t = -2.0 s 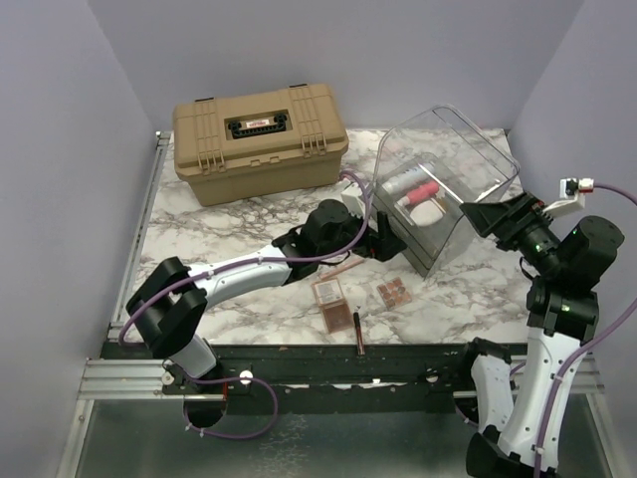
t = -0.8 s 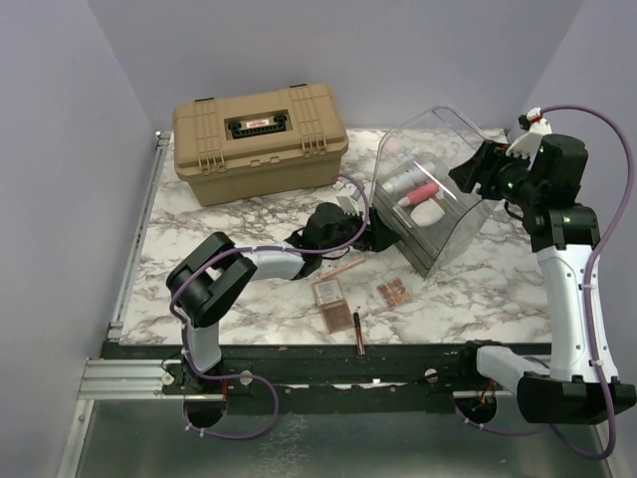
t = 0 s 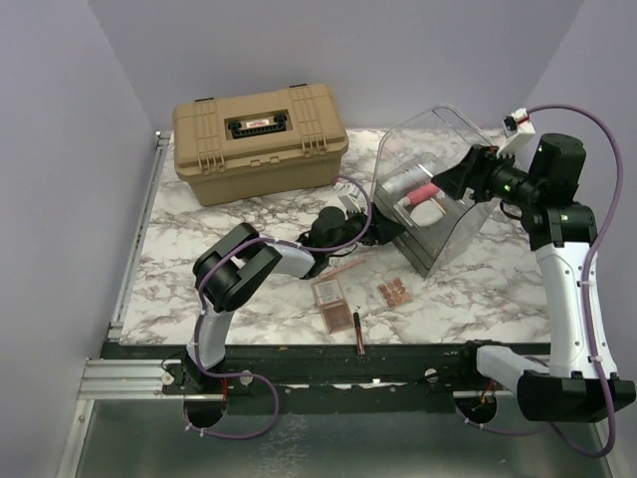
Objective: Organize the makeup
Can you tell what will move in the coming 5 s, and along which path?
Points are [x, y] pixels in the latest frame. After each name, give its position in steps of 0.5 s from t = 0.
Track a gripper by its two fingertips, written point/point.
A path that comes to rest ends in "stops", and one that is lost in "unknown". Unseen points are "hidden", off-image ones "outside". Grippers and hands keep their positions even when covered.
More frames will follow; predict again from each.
robot's left gripper: [391, 226]/[405, 227] [394, 227]/[403, 227] [395, 230]/[402, 230] [401, 225]/[403, 225] [410, 221]/[411, 220] [405, 225]/[406, 225] [399, 230]/[400, 230] [392, 234]/[393, 234] [390, 234]/[392, 234] [383, 239]/[393, 237] [350, 232]/[367, 231]
robot's right gripper: [434, 178]/[455, 177] [435, 183]/[456, 180] [432, 209]/[448, 203] [430, 218]/[443, 213] [426, 232]/[438, 229] [425, 235]/[437, 234] [435, 223]/[451, 227] [443, 217]/[459, 224] [438, 214]/[455, 221] [427, 222]/[444, 223] [427, 235]/[443, 234]

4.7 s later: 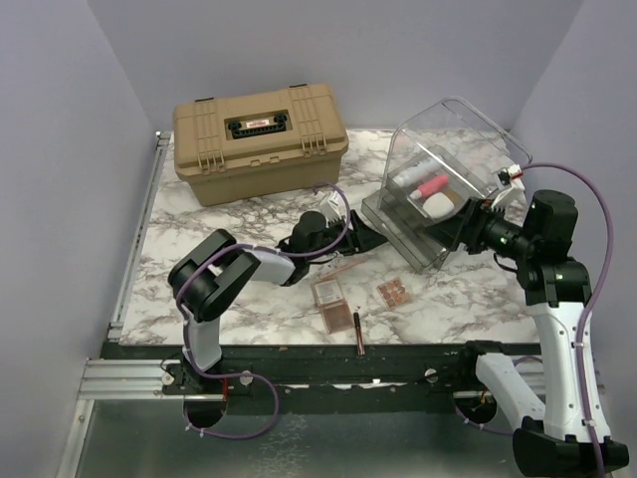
black and copper makeup pencil: [358, 334] [358, 334] [358, 334] [358, 334] [358, 334] [358, 334] [360, 331] [359, 314] hidden hidden hidden
robot's left gripper: [373, 240]/[385, 237] [332, 223]/[354, 221] [305, 227]/[331, 221] [286, 229]/[314, 221] [258, 237]/[286, 225] [256, 238]/[284, 226] [255, 238]/[283, 226] [258, 241]/[286, 229] [264, 244]/[292, 233] [278, 241]/[304, 231] [280, 241]/[307, 232]
robot's right gripper: [425, 228]/[442, 228] [427, 242]/[444, 240] [419, 260]/[437, 257] [352, 315]/[377, 303] [351, 329]/[370, 323] [355, 335]/[368, 331] [362, 331]/[364, 330] [360, 315]/[363, 314] [379, 247]/[382, 246] [396, 220]/[399, 218] [398, 213]/[401, 210]

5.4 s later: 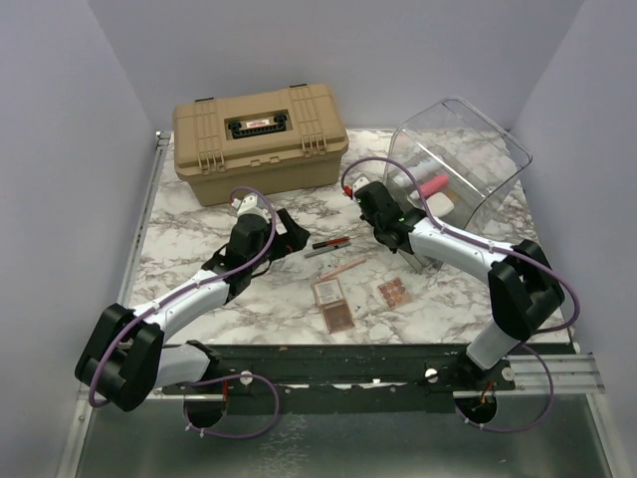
pale pink makeup pencil: [342, 269] [342, 269] [342, 269] [342, 269] [342, 269] [342, 269] [342, 269] [342, 270] [340, 254] [351, 231] hidden
robot's left gripper: [281, 241]/[307, 232] [281, 241]/[307, 232] [281, 241]/[307, 232] [275, 240]/[301, 230] [257, 239]/[284, 227] [247, 240]/[274, 227] [244, 243]/[271, 228] [244, 244]/[271, 229] [245, 245]/[272, 231] [247, 245]/[274, 230] [251, 245]/[277, 230]
robot's right gripper: [394, 220]/[398, 216] [393, 221]/[398, 216] [375, 209]/[385, 203] [347, 252]/[356, 239] [345, 275]/[347, 260] [344, 274]/[344, 260] [341, 274]/[341, 264] [338, 270]/[339, 268] [337, 254]/[338, 252] [351, 235]/[352, 233] [370, 207]/[372, 206]

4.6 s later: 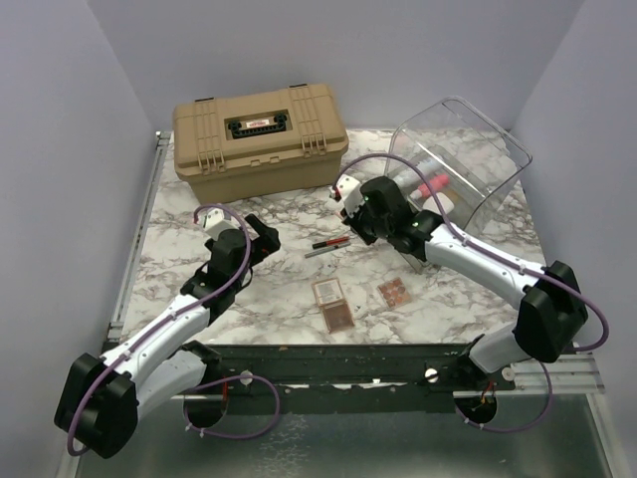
pale pink makeup pencil: [354, 226] hidden hidden hidden hidden hidden hidden hidden [388, 229] hidden hidden
robot's right gripper: [354, 227]/[355, 226] [372, 207]/[374, 206] [388, 214]/[390, 213] [393, 215]/[395, 214] [393, 221]/[394, 219] [392, 221]/[395, 218] [389, 220]/[393, 216] [389, 222]/[394, 217] [377, 210]/[382, 205] [342, 229]/[346, 222] [334, 252]/[336, 245]

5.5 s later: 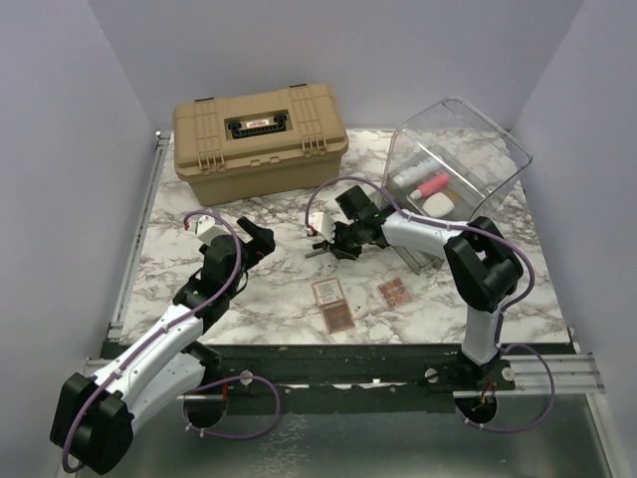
gray makeup pencil: [327, 250] [327, 250] [327, 250] [327, 250] [327, 250] [327, 250] [327, 251] [328, 254] [331, 261] [337, 264] [345, 246]

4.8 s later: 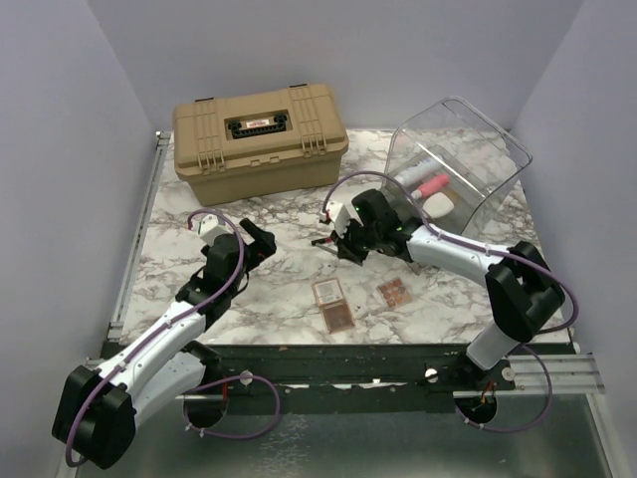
gray makeup pencil: [338, 254] [354, 233] hidden hidden hidden hidden hidden hidden hidden hidden hidden
robot's right gripper: [338, 254]/[338, 254] [352, 229]/[352, 228] [379, 208]/[380, 208] [393, 214]/[394, 213] [395, 222]/[396, 221] [393, 223]/[397, 220] [381, 212]/[386, 207] [343, 234]/[347, 225] [335, 247]/[337, 237] [329, 247]/[329, 239] [324, 245]/[324, 237]

